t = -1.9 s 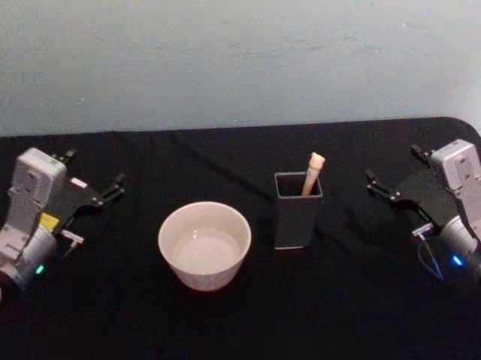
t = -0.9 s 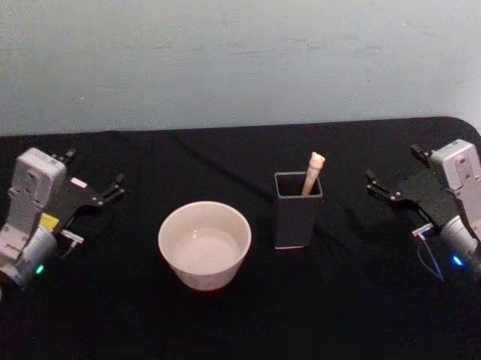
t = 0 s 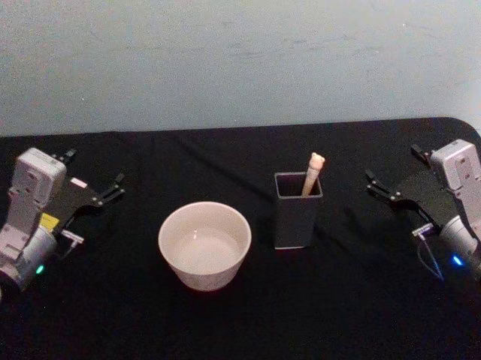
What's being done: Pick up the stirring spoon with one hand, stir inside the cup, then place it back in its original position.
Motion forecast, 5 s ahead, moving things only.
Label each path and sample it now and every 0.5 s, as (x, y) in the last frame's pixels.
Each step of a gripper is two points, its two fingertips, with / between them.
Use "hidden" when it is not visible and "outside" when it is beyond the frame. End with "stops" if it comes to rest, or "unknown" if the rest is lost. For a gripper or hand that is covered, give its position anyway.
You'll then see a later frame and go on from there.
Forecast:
metal spoon with cream handle: (305, 196) (305, 196) (305, 196) (305, 196) (305, 196) (305, 196) (305, 196) (305, 196) (305, 196) (301, 188) (291, 161)
robot's right gripper: (372, 174)/(415, 150) (372, 174)/(415, 150) (371, 174)/(414, 149) (348, 172)/(387, 149) (316, 178)/(351, 157) (298, 172)/(333, 153) (298, 172)/(331, 153) (305, 167)/(324, 156) (312, 164)/(320, 159) (304, 159)/(312, 153) (312, 119)/(321, 111)

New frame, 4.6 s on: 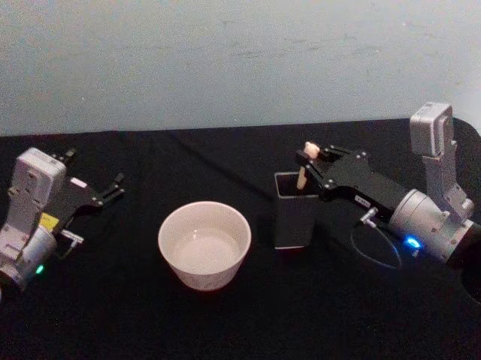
metal spoon with cream handle: (300, 185) (288, 155) (277, 125) (240, 169) (216, 201) (213, 209) (220, 214) (223, 236) (202, 230) (216, 221) (217, 227)
robot's right gripper: (303, 155)/(310, 149) (315, 110)/(324, 102) (283, 96)/(292, 87) (228, 141)/(236, 131) (212, 182)/(219, 172) (206, 191)/(213, 180) (217, 187)/(224, 177) (220, 214)/(226, 204) (197, 208)/(204, 197) (210, 193)/(216, 183) (224, 203)/(231, 193)

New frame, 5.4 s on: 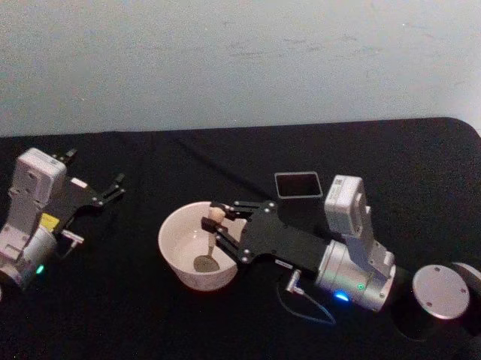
metal spoon with cream handle: (210, 241) (203, 219) (205, 227) (207, 235) (207, 237) (204, 218) (215, 210) (219, 205) (215, 205) (211, 205) (213, 196)
robot's right gripper: (207, 220)/(213, 209) (199, 197)/(206, 187) (213, 188)/(220, 178) (222, 198)/(229, 188) (200, 218)/(206, 207) (200, 191)/(208, 181) (209, 187)/(216, 177) (225, 186)/(232, 176) (214, 214)/(221, 203) (194, 197)/(201, 187) (210, 181)/(217, 172)

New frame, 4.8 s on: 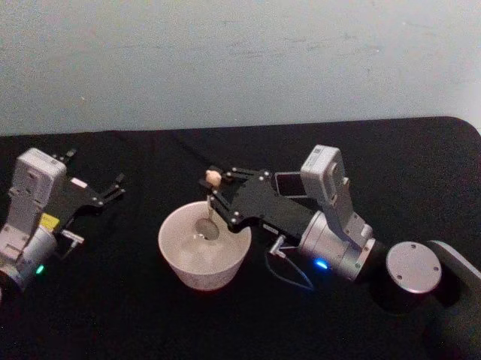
metal spoon with cream handle: (209, 205) (219, 182) (229, 158) (270, 141) (308, 132) (306, 149) (303, 166) (300, 182) (299, 192) (299, 197) (301, 197)
robot's right gripper: (205, 182)/(212, 173) (211, 183)/(218, 174) (225, 141)/(234, 132) (275, 93)/(285, 84) (318, 105)/(327, 96) (316, 122)/(324, 113) (305, 139)/(313, 131) (301, 151)/(310, 144) (300, 165)/(308, 158) (299, 170)/(307, 163) (294, 172)/(310, 159)

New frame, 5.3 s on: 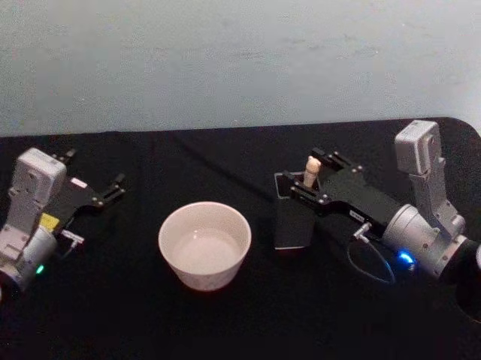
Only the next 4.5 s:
robot's right gripper: (288, 175)/(315, 154) (285, 178)/(321, 150) (336, 103)/(382, 85) (341, 164)/(384, 149) (338, 174)/(380, 158) stops

